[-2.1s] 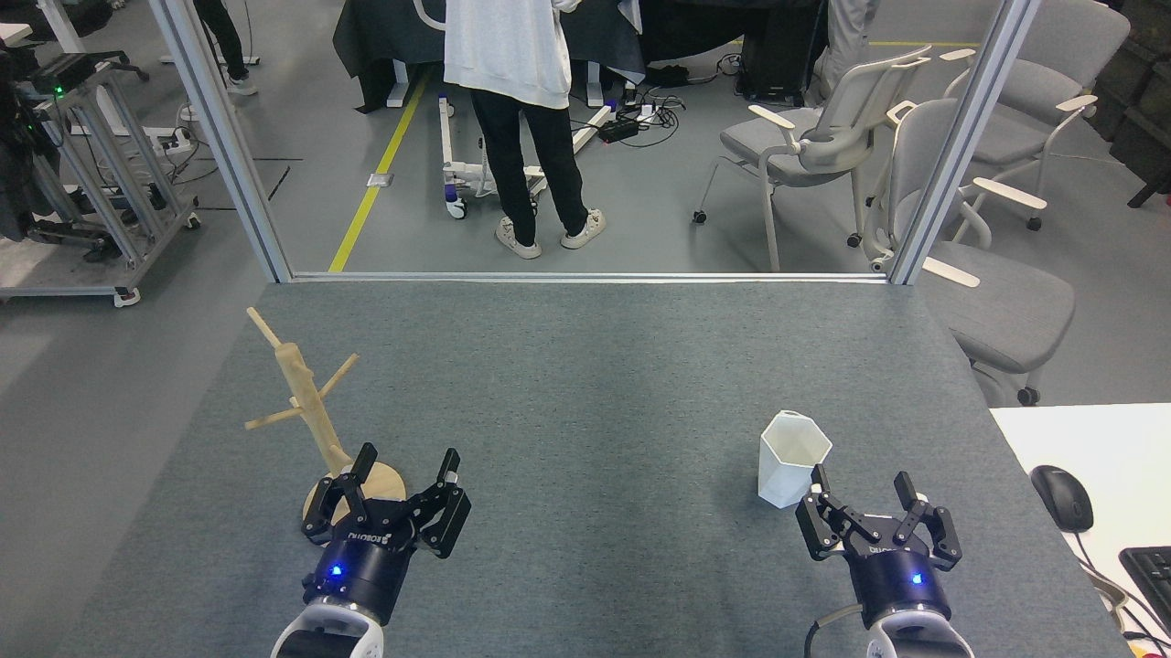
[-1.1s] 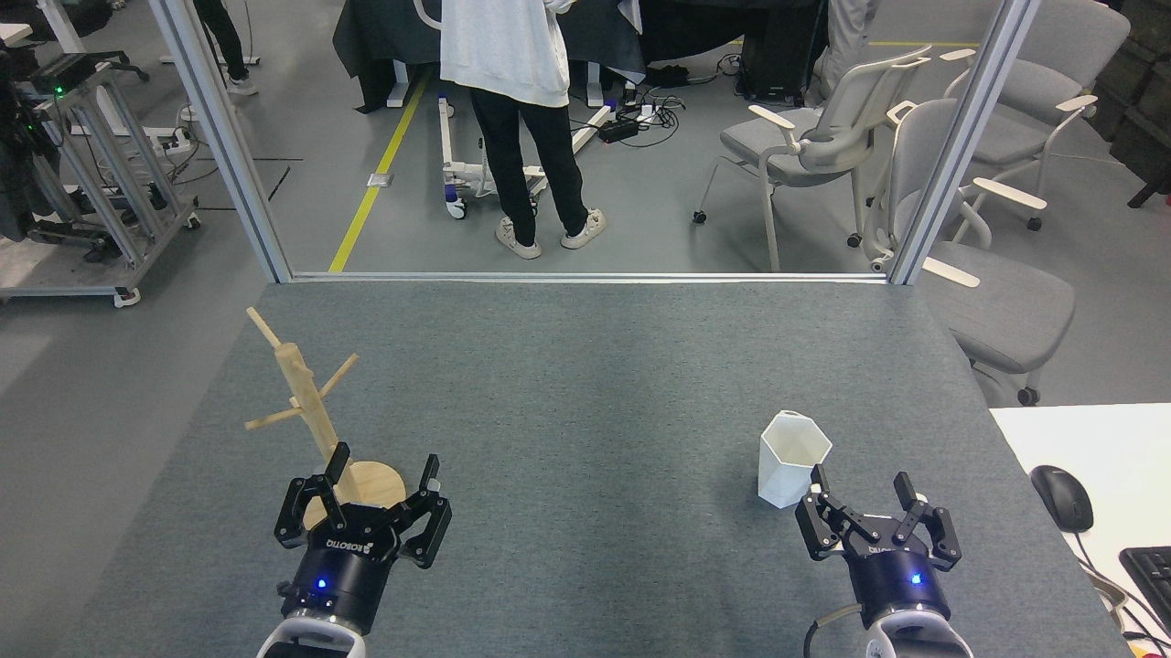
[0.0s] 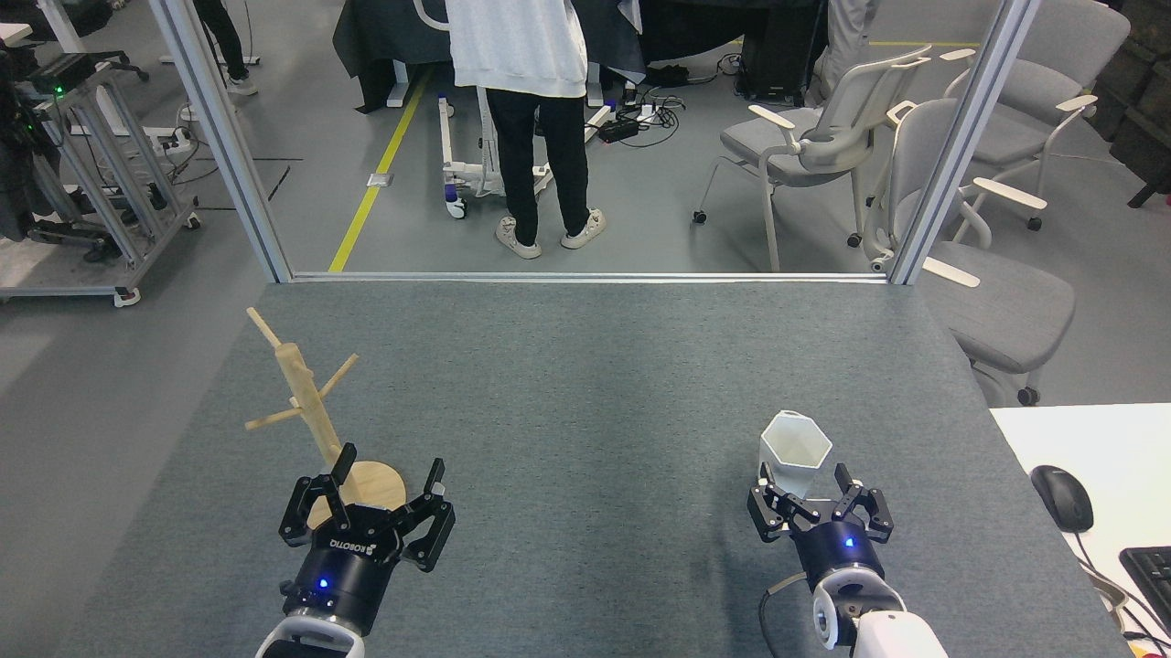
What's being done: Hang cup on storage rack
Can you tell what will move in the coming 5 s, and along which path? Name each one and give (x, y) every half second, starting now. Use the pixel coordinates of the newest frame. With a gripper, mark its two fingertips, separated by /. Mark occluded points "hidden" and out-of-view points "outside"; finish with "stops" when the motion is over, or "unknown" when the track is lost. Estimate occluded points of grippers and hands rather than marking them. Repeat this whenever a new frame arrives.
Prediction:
white hexagonal cup: (790, 459) (790, 459) (789, 453) (773, 389) (655, 368) (569, 360) (555, 357) stops
robot's left gripper: (357, 445)/(437, 459) (362, 446)/(442, 460) (360, 445)/(441, 458) (371, 446)/(450, 464) (472, 480)/(538, 516) (523, 485)/(596, 499) (524, 451)/(600, 464) (526, 420)/(600, 434) (523, 396)/(597, 410) (531, 374)/(596, 387) (568, 368)/(575, 369)
robot's right gripper: (838, 471)/(770, 470) (834, 448)/(768, 448) (810, 435)/(772, 435) (781, 373)/(764, 374) (668, 351)/(657, 353) (570, 346)/(558, 348) (568, 339)/(555, 340) stops

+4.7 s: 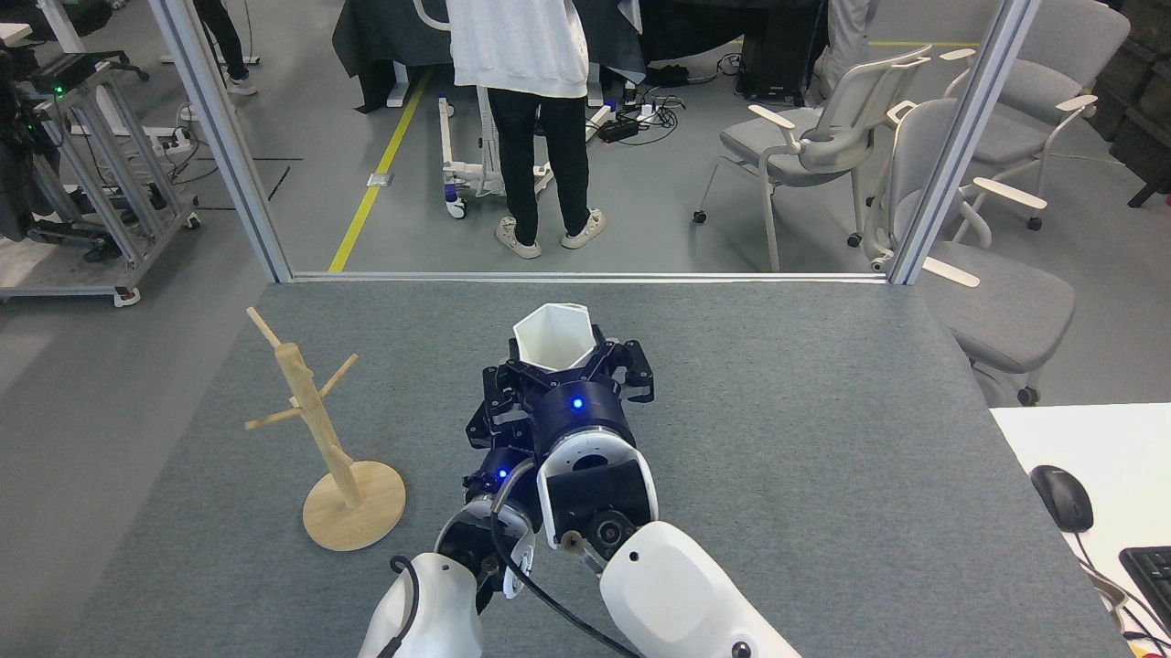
white hexagonal cup: (554, 351) (558, 355) (562, 346) (555, 363) (501, 427) (396, 503) (262, 532) (219, 515) (223, 486) (243, 462) (260, 452)
robot's left gripper: (550, 366)/(585, 373) (579, 374)/(579, 374) (588, 361)/(588, 361) (583, 384)/(583, 384) (529, 431)/(529, 431) (427, 496)/(427, 496) (276, 530)/(276, 530) (202, 516)/(202, 516) (202, 480)/(202, 480) (233, 449)/(233, 449) (249, 445)/(249, 445)
robot's right gripper: (572, 336)/(553, 339) (599, 341)/(537, 350) (612, 338)/(527, 352) (596, 325)/(504, 340) (638, 263)/(542, 275) (805, 368)/(733, 376) (867, 440)/(794, 439) (887, 458)/(812, 457) (885, 455)/(811, 454) (883, 432)/(809, 430) (883, 433)/(809, 432)

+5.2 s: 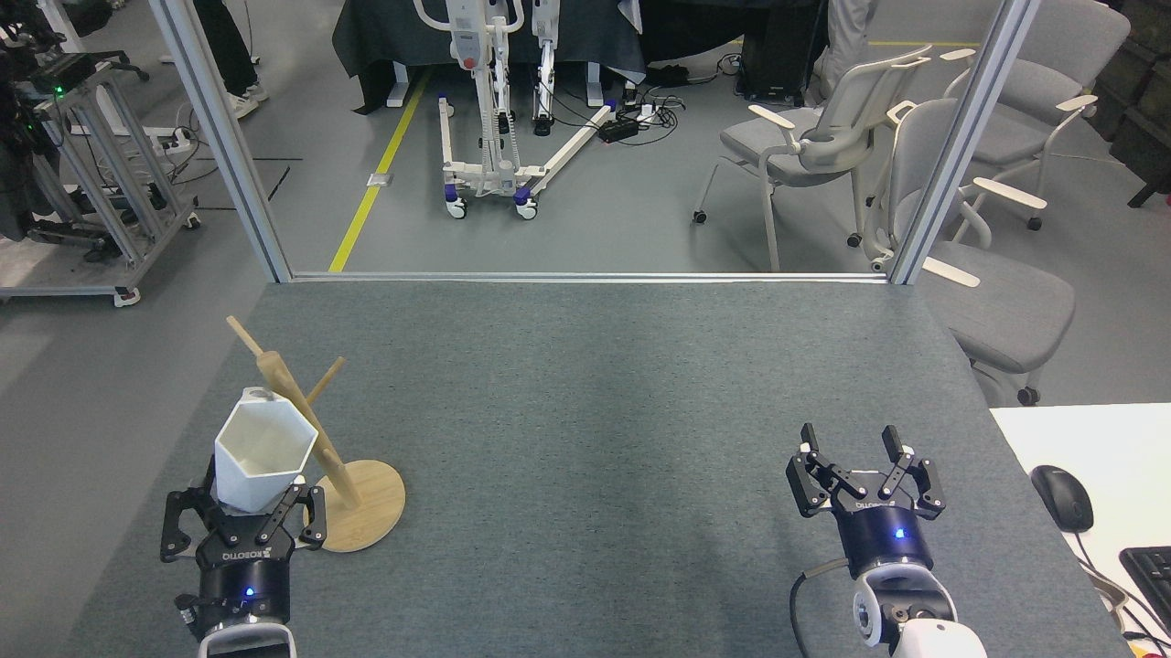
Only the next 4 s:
white hexagonal cup: (263, 451) (259, 448) (273, 448) (289, 449) (291, 456) stops
wooden peg rack: (322, 448) (327, 444) (333, 445) (345, 447) stops
robot's left gripper: (247, 445)/(247, 445) (241, 442)/(241, 442) (210, 459)/(301, 456) (234, 483)/(322, 481) (322, 575)/(404, 579) (457, 425)/(533, 447) (468, 367)/(545, 383) stops
robot's right gripper: (886, 432)/(811, 431) (897, 433)/(821, 432) (896, 434)/(821, 433) (896, 433)/(821, 433) (896, 433)/(821, 433) (897, 425)/(821, 424) (900, 427)/(824, 424) (907, 445)/(830, 442) (905, 449)/(828, 446)

